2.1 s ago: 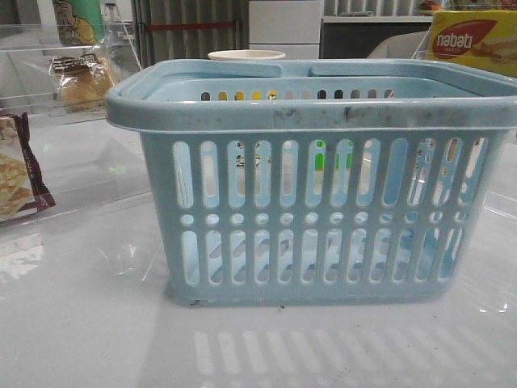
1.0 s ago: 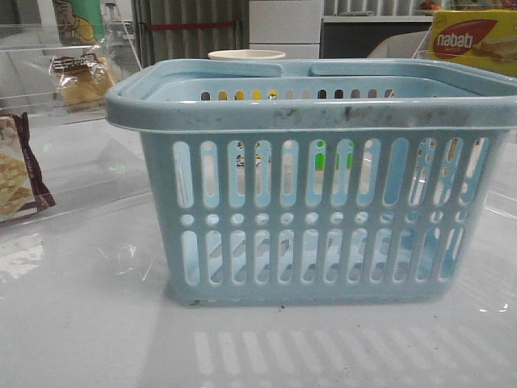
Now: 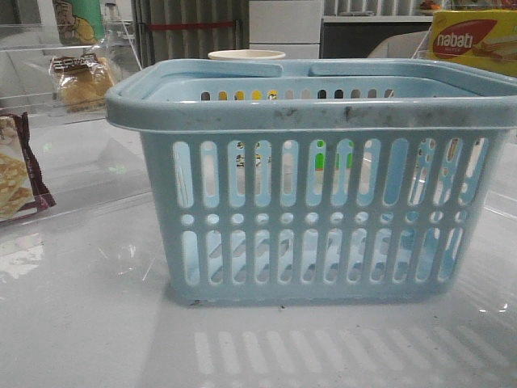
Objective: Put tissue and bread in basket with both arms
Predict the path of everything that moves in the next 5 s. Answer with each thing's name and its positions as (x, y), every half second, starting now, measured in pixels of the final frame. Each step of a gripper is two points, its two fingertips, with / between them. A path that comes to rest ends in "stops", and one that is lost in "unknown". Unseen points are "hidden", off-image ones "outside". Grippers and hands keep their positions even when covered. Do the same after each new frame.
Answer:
black tissue pack: hidden hidden hidden hidden hidden hidden hidden hidden (346, 62) (349, 194) (331, 254)
right gripper: outside outside outside outside outside outside outside outside (322, 44)/(368, 51) (305, 95)/(359, 95) outside

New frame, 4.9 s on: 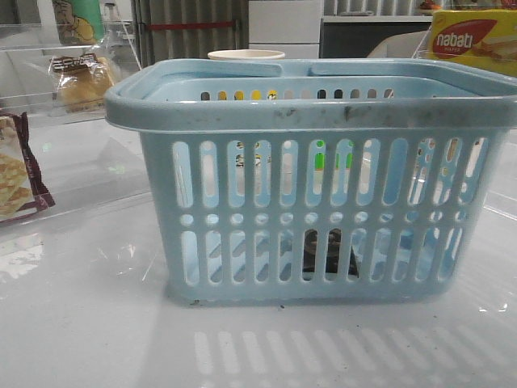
bread in clear wrapper: (82, 81) (82, 81) (82, 81) (82, 81) (82, 81) (83, 81) (85, 80) (82, 78) (63, 17) (140, 63) (219, 111)
left gripper: outside outside outside outside (63, 68)/(2, 65) (77, 80)/(17, 79) (86, 86)/(44, 86) (83, 78)/(66, 81) outside outside outside

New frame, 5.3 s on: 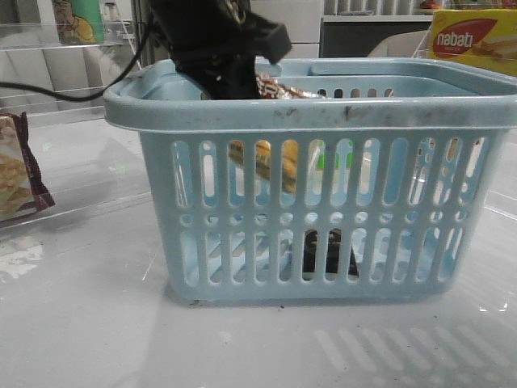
bread in clear wrapper: (268, 141) (259, 193) (257, 202) stops
left gripper: (257, 128)/(240, 131) (268, 134)/(225, 138) outside outside outside outside outside outside outside outside outside

